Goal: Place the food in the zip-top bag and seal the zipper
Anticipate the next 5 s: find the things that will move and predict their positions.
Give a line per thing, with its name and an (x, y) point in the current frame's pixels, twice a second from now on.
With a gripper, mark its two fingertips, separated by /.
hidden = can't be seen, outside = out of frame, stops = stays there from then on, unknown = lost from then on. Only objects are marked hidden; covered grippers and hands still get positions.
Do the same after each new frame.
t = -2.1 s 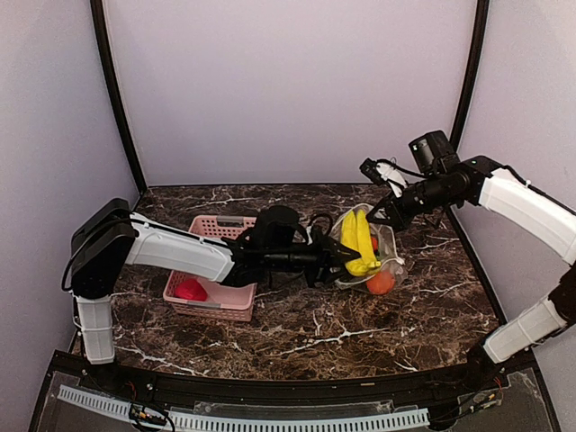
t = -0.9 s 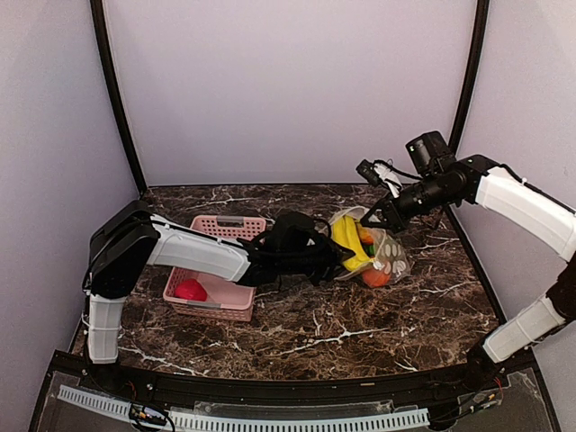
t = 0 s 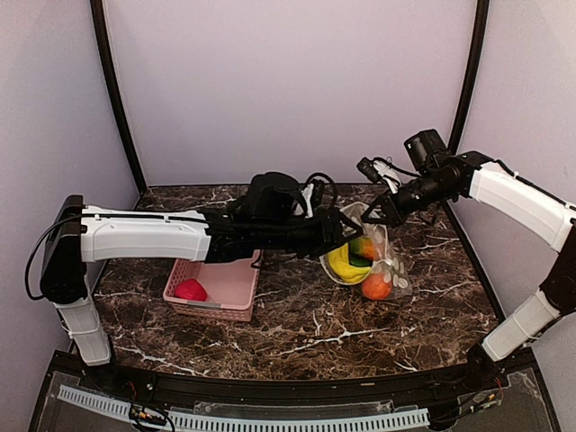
clear zip-top bag: (367, 255) (367, 256) (367, 257) (366, 258) (371, 260) (376, 258) (381, 243) (368, 261) (367, 266) stops
yellow banana bunch: (347, 264) (354, 274) (349, 271) (350, 271) (358, 269) (366, 268) (372, 267) (359, 278) (358, 281) stops
orange fruit: (376, 286) (379, 286) (380, 288) (381, 288) (380, 290) (382, 285) (391, 254) (385, 269) stops
orange-green mango: (363, 247) (362, 251) (361, 249) (361, 249) hidden hidden (366, 234) (359, 250) stops
green vegetable: (359, 260) (364, 267) (367, 265) (365, 268) (359, 280) (359, 282) (380, 243) (367, 264) stops
robot's left gripper: (345, 243)/(362, 233) (344, 273)/(349, 292) (348, 288)/(348, 305) (353, 296)/(352, 307) (353, 286)/(352, 289) (354, 253)/(354, 254) (337, 247)/(341, 276) (223, 247)/(249, 268) (180, 261)/(206, 271) (176, 276)/(203, 289) (177, 283)/(202, 298)
robot's right gripper: (363, 219)/(363, 219) (362, 223)/(362, 223) (363, 228)/(363, 228) (363, 229)/(363, 228) (364, 229)/(365, 228) (371, 213)/(371, 212) (377, 205)/(378, 204) (372, 230)/(372, 230) (367, 234)/(367, 234) stops

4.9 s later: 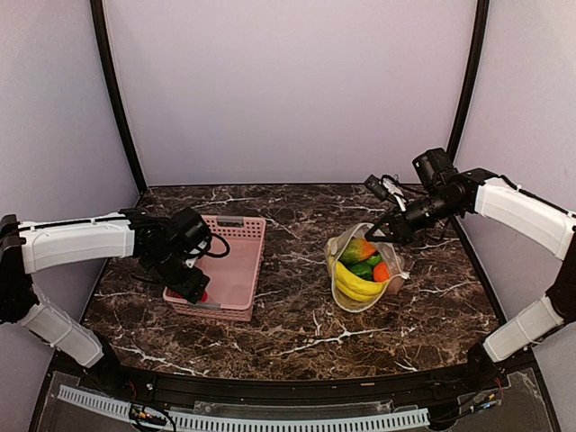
red apple: (192, 293) (186, 294) (187, 295) (199, 284) (267, 250) (348, 277) (364, 270) (362, 263) (365, 261) stops
robot's left gripper: (176, 282)/(202, 297) (178, 284)/(204, 299) (183, 288)/(204, 301) (191, 277)/(212, 289) (253, 233)/(275, 246) (344, 263)/(364, 282) (353, 262)/(374, 281) (347, 255)/(370, 266) (351, 255)/(374, 263) (353, 254)/(380, 261) (353, 254)/(386, 266)

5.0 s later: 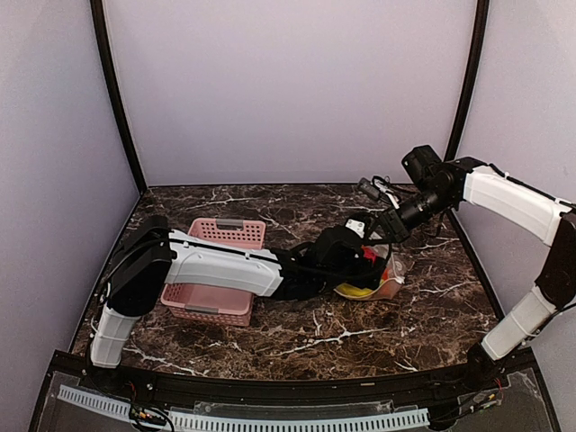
clear zip-top bag: (369, 271) (369, 267) (365, 271) (363, 274) (362, 274) (362, 273) (360, 268) (357, 267) (354, 266) (351, 265) (348, 264)
yellow banana bunch: (359, 285) (357, 284) (354, 286) (351, 287) (350, 288) (351, 287) (349, 289) (344, 283) (342, 282) stops
red apple: (367, 261) (374, 269) (371, 272) (369, 276) (369, 276) (370, 275) (366, 274) (366, 270) (362, 269) stops
orange fruit: (382, 274) hidden (383, 278) (383, 281) (383, 282) (382, 286) (376, 301) (373, 301) (367, 300) (364, 299) (363, 298)
orange-green mango: hidden hidden (355, 260) (352, 263) (352, 262) (354, 260) (345, 262) (344, 259) (340, 259) stops
robot's left gripper: (353, 254)/(386, 266) (370, 259)/(402, 278) (331, 279)/(361, 305) (300, 280)/(323, 288) (322, 292)/(335, 294) (335, 284)/(336, 284) (332, 265)/(333, 265) (326, 257)/(327, 256) (322, 256)/(322, 256) (320, 252)/(320, 251) (319, 251)/(319, 251)
robot's right gripper: (363, 242)/(364, 242) (365, 243)/(365, 243) (367, 248)/(368, 248) (366, 251)/(366, 251) (365, 251)/(365, 251) (369, 253)/(369, 253) (380, 228)/(384, 216) (406, 255)/(410, 239) (406, 277)/(408, 260) (397, 275)/(398, 262) (389, 270)/(389, 264)

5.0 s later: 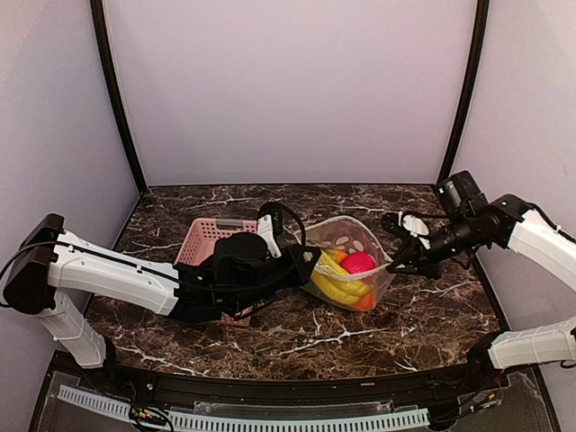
clear zip-top bag: (348, 264) (350, 260) (355, 267) (362, 271) (363, 272) (365, 272) (362, 271) (349, 269) (340, 265) (327, 273) (312, 275)
yellow banana bunch: (340, 280) (343, 275) (348, 286) (356, 296) (357, 298) (358, 298) (354, 296) (338, 285) (329, 279) (315, 283) (297, 278)
red apple: (358, 266) (364, 257) (364, 263) (374, 271) (375, 272) (377, 272) (374, 271) (356, 261) (346, 257) (342, 273) (326, 283)
orange fruit: (363, 298) (380, 294) (385, 300) (396, 304) (398, 304) (399, 304) (394, 301) (380, 295) (370, 289) (349, 304) (327, 311)
orange-green mango: (336, 259) hidden hidden (348, 279) (348, 279) (350, 278) (348, 276) (336, 274) hidden (320, 261) (322, 264)
green vegetable: hidden (342, 298) (348, 306) (355, 314) (356, 315) (356, 315) (354, 313) (344, 306) (338, 300) hidden (344, 287)
robot's left gripper: (319, 251)/(319, 251) (283, 236)/(306, 245) (309, 221)/(330, 271) (268, 247)/(284, 286) (301, 249)/(309, 276) (320, 249)/(322, 269) (319, 255)/(319, 256) (297, 252)/(297, 253) (282, 245)/(282, 246) (281, 245)/(281, 245) (280, 235)/(280, 236)
robot's right gripper: (389, 270)/(389, 265) (390, 245)/(390, 243) (392, 254)/(391, 251) (401, 260)/(400, 257) (400, 259)/(400, 256) (400, 259)/(399, 256) (400, 256)/(400, 253) (401, 252)/(401, 249) (387, 233)/(386, 230) (395, 214)/(393, 203) (398, 261)/(393, 244)

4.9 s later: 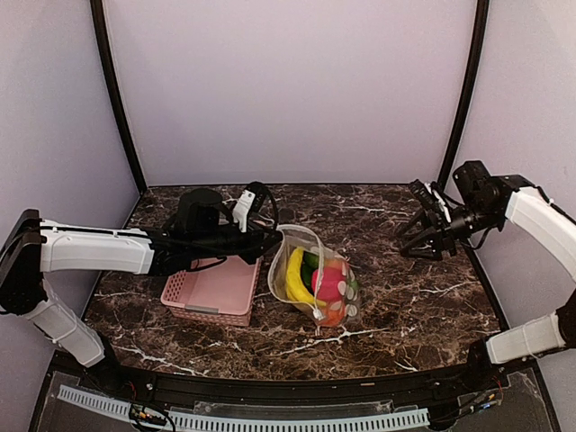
clear zip-top bag: (314, 276) (294, 263) (288, 259) (285, 257) (283, 255) (290, 253) (310, 247) (326, 254) (337, 271) stops
yellow banana bunch: (300, 280) (279, 266) (271, 262) (267, 261) (267, 263) (283, 266) (303, 261) (316, 270) (342, 291) stops
red apple: (328, 284) (306, 270) (298, 266) (295, 263) (295, 258) (304, 253) (320, 241) (320, 246) (324, 274) (319, 276) (319, 275)
orange fruit: (330, 312) (305, 301) (299, 296) (295, 293) (296, 290) (314, 287) (344, 272) (362, 276) (379, 267) stops
orange-green mango: (324, 266) (303, 254) (294, 249) (288, 246) (283, 244) (282, 247) hidden hidden hidden (332, 270) (333, 269)
green vegetable: (347, 288) (329, 279) hidden hidden hidden (291, 288) (314, 282) (329, 291) (359, 301) stops
robot's left gripper: (281, 236)/(281, 236) (265, 221)/(265, 221) (255, 218)/(256, 218) (248, 217)/(248, 217) (244, 219)/(244, 219) (243, 217)/(243, 217) (238, 207)/(248, 209) (282, 193)/(297, 219) (347, 200)/(357, 236) (352, 211)/(364, 237) (352, 212)/(365, 227)
robot's right gripper: (401, 253)/(397, 238) (361, 289)/(358, 270) (321, 306)/(318, 284) (295, 303)/(295, 281) (294, 275)/(296, 268) (320, 247)/(320, 243) (348, 225)/(347, 221) (357, 228)/(356, 225) (366, 222)/(365, 219) (365, 223)/(365, 219) (369, 226)/(368, 223)

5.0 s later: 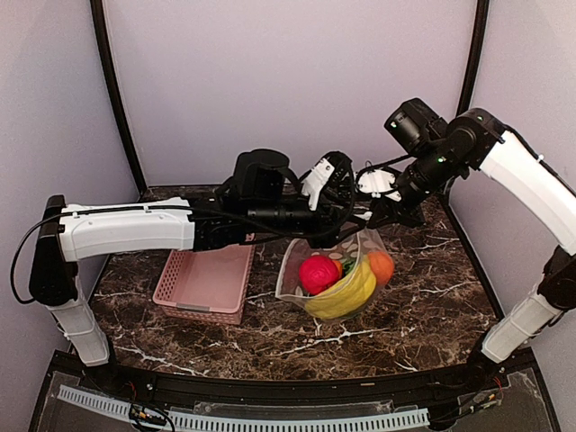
clear zip-top bag: (337, 272) (338, 269) (340, 271) (343, 273) (343, 275) (342, 274) (347, 267) stops
yellow banana bunch: (344, 291) (343, 287) (345, 288) (347, 290) (346, 291) (345, 290) (347, 281) stops
orange fruit: (378, 266) (379, 264) (382, 266) (385, 269) (386, 271) (385, 269) (391, 265) stops
orange-green mango: (333, 269) hidden hidden (341, 268) (343, 268) (343, 268) (346, 262) stops
green vegetable: (362, 299) (362, 297) (365, 298) (368, 300) (367, 301) (366, 299) (368, 293) (369, 291) stops
robot's left gripper: (352, 212)/(365, 227) (345, 221)/(360, 243) (360, 224)/(363, 229) (360, 234)/(360, 235) (358, 237)/(358, 238) (356, 234)/(356, 235) (365, 208)/(376, 225) (374, 215)/(378, 220) (374, 213)/(378, 220) (374, 212)/(377, 217) (371, 217)/(372, 220)

